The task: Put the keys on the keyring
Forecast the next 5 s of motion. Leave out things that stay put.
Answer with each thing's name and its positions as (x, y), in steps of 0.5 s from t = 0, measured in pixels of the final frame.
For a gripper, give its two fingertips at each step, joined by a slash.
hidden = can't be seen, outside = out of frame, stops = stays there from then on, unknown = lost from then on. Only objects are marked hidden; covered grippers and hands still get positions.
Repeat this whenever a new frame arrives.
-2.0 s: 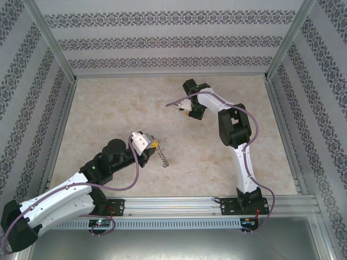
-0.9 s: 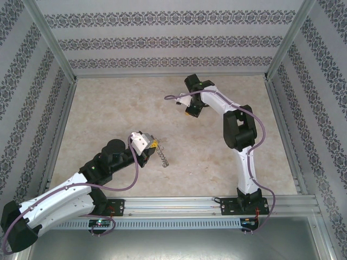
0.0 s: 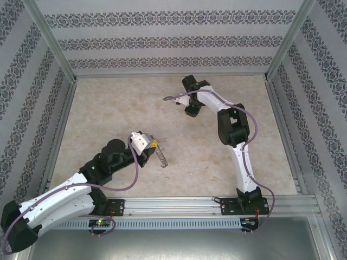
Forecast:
metal keyring holder with rings: (159, 152) (159, 152) (160, 151) (159, 151) (159, 151) (159, 152) (159, 155) (161, 158) stops
key with yellow tag: hidden (190, 113) (190, 113) (189, 113) (186, 115) (179, 123) (170, 139) (169, 148) (169, 152) stops
robot's left gripper: (157, 142)/(157, 143) (157, 143)/(157, 143) (156, 142)/(157, 143) (156, 142)/(157, 143) (156, 142)/(157, 143) (155, 141)/(156, 142) (157, 147)/(158, 147) (160, 152)/(160, 152) stops
robot's right gripper: (193, 114)/(195, 109) (196, 112)/(198, 110) (196, 112)/(197, 111) (196, 111)/(196, 111) (192, 112)/(192, 112) (180, 120)/(180, 120) (169, 140)/(170, 140) (168, 150)/(168, 149) (168, 152)/(168, 152) stops

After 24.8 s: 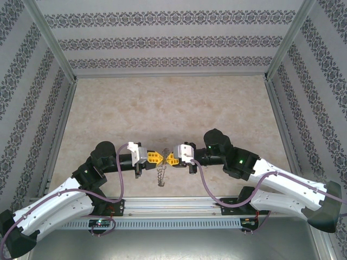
metal keyring holder with rings: (163, 166) (163, 165) (163, 164) (163, 164) (163, 164) (163, 164) (163, 164) (163, 164) (164, 160) (165, 156) (166, 158)
key with yellow tag: (167, 161) (167, 160) (167, 159) (167, 159) (167, 159) (166, 160) (166, 160) (166, 160) (166, 157) stops
robot's left gripper: (163, 158)/(163, 159) (163, 158)/(163, 159) (163, 158)/(163, 158) (163, 156)/(163, 157) (162, 156)/(162, 156) (162, 156)/(162, 156) (162, 157)/(162, 157) (162, 157)/(162, 157) (163, 152)/(163, 153) (164, 148)/(165, 150) (165, 151)/(165, 152)
robot's right gripper: (167, 161)/(167, 161) (167, 160)/(167, 160) (167, 160)/(167, 159) (167, 158)/(167, 158) (168, 159)/(168, 155) (172, 158)/(172, 153) (165, 159)/(166, 154) (165, 158)/(165, 154) (166, 154)/(166, 153) (168, 150)/(168, 150) (170, 154)/(170, 150)

